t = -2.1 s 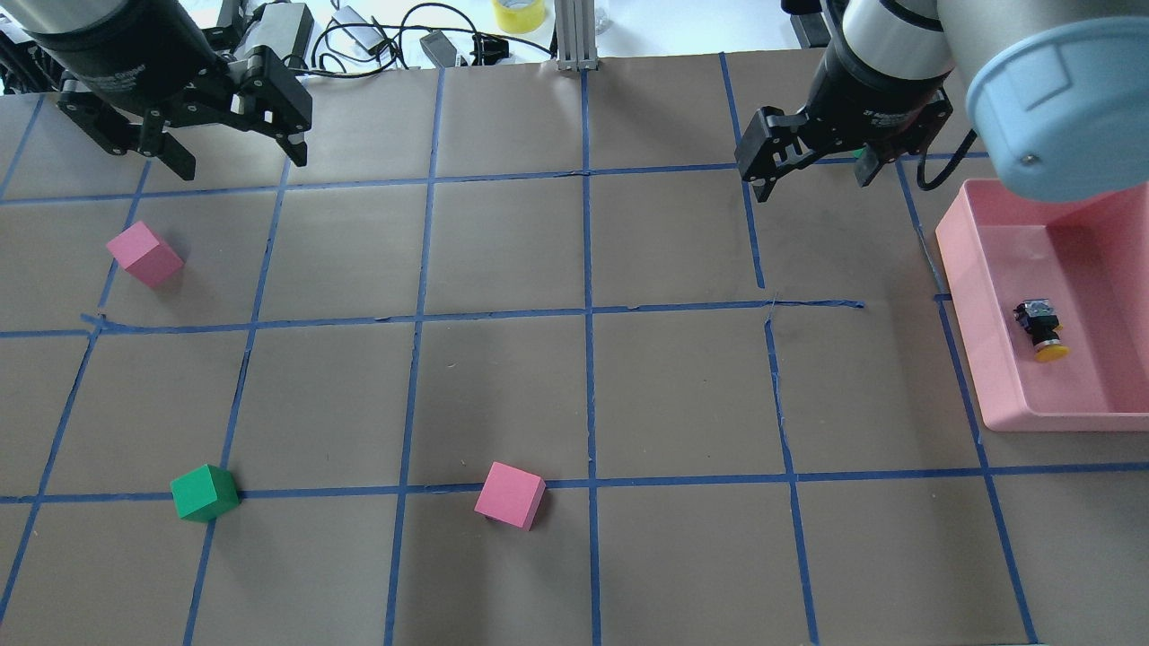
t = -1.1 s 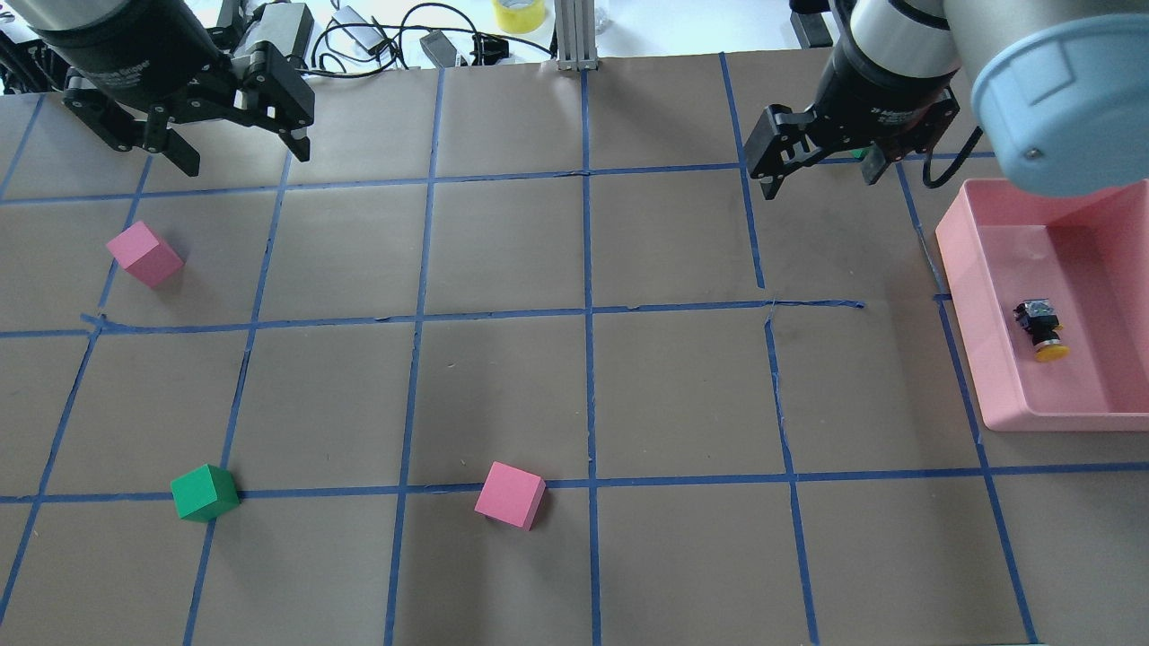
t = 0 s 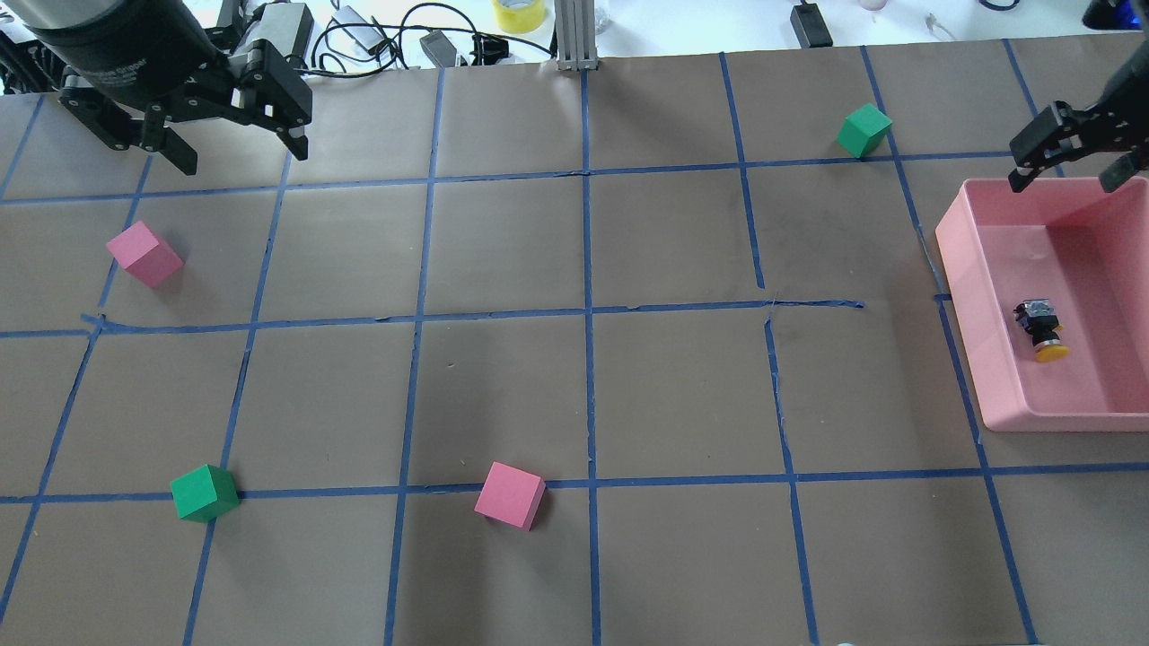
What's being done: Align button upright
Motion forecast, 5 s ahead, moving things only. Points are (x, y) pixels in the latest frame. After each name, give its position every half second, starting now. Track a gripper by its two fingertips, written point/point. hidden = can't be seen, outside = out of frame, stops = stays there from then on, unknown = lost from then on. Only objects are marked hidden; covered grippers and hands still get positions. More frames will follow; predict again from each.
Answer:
robot's right gripper: (1018, 183)/(1104, 184) (1054, 221)/(1132, 221) (1059, 246)/(1133, 244) (1056, 257)/(1127, 253) (1035, 271)/(1102, 271) (1020, 290)/(1086, 291) (1015, 296)/(1080, 297) (1016, 295)/(1081, 296) (1019, 304)/(1085, 305) (1012, 319)/(1075, 320) (1020, 325)/(1071, 326)

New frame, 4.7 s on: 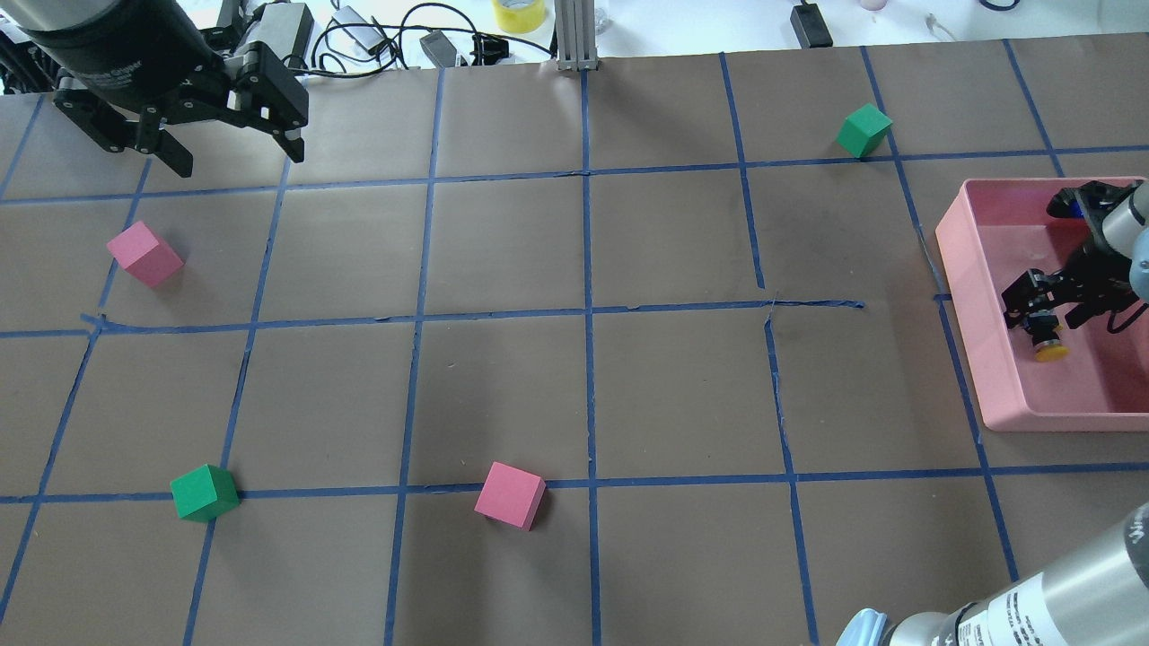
yellow-capped black push button: (1041, 328) (1046, 328) (1062, 310) (1079, 271) (1015, 209) (805, 218) (690, 249) (610, 284) (574, 302) stops
robot's right gripper: (1012, 321)/(1075, 322) (1029, 326)/(1062, 326) (1045, 308)/(1077, 308) (1067, 263)/(1101, 261) (1000, 201)/(1036, 198) (791, 206)/(825, 207) (607, 255)/(637, 259) (570, 287)/(598, 290) (562, 297)/(591, 300) (562, 300)/(592, 302) (547, 284)/(611, 287)

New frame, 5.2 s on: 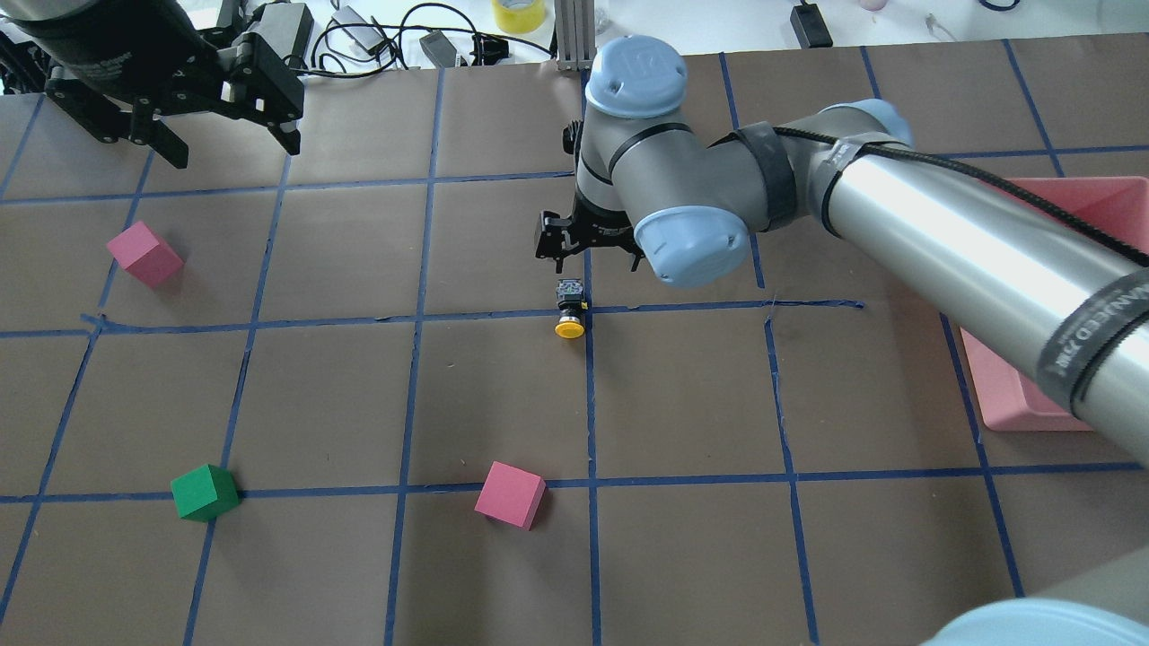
robot's left gripper: (189, 159)/(293, 146) (196, 143)/(298, 130) (267, 137)/(361, 126) (318, 146)/(408, 137) (372, 170)/(458, 158) (451, 230)/(526, 219) (501, 289)/(571, 280) (533, 314)/(598, 304) (545, 320)/(603, 316) (548, 323)/(600, 322) (561, 317)/(588, 317)
robot's right gripper: (564, 267)/(632, 266) (698, 222)/(781, 219) (789, 199)/(891, 197) (796, 176)/(898, 175) (794, 168)/(897, 167) stops

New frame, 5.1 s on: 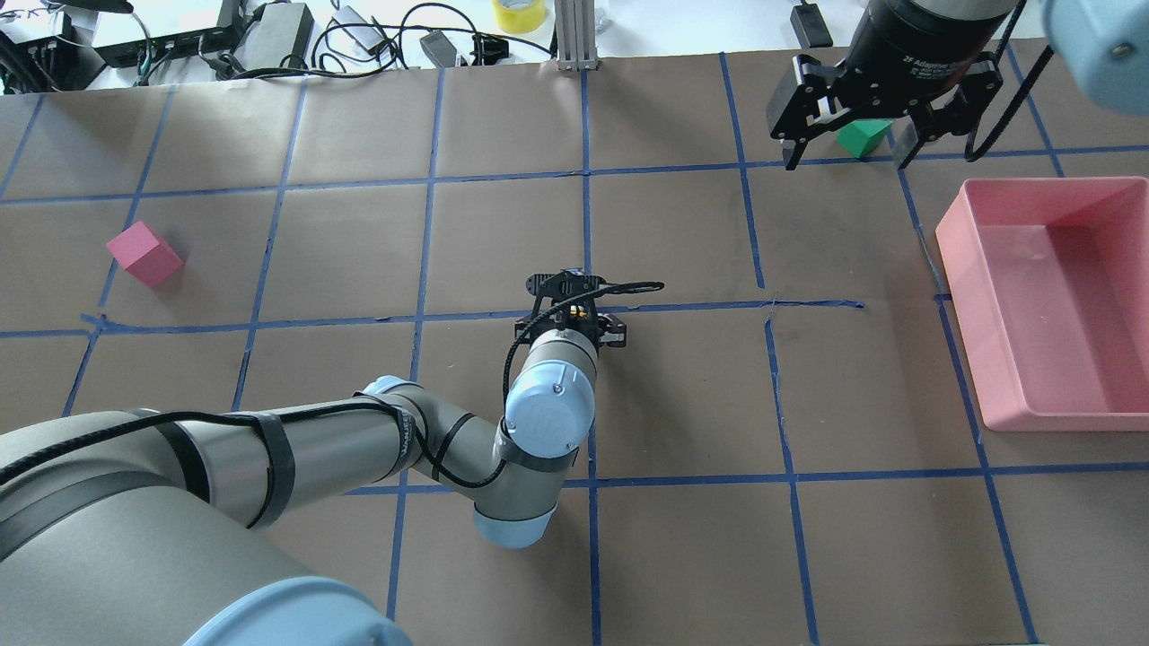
yellow-capped black push button: hidden hidden (545, 255) (560, 262) (574, 259) (580, 268) (584, 278) (588, 289) stops
robot's left gripper: (561, 310)/(589, 311) (537, 270)/(565, 269) (536, 268)/(563, 256) (559, 278)/(575, 255) (578, 269)/(589, 243) (580, 285)/(590, 260) (583, 293)/(593, 268) (589, 297)/(599, 271) (577, 294)/(600, 238) (529, 217)/(567, 152) (427, 179)/(500, 129)

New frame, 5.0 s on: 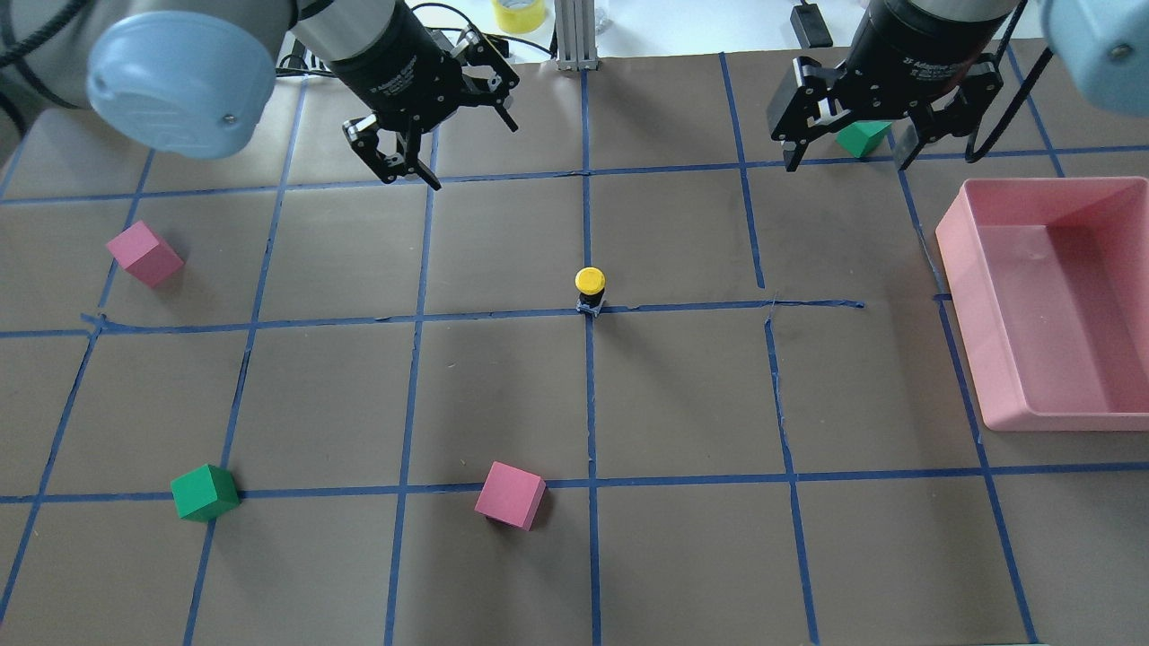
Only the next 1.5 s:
robot's left gripper: (437, 181)/(507, 129) (319, 155)/(416, 141) (288, 161)/(390, 158) (276, 158)/(378, 157)

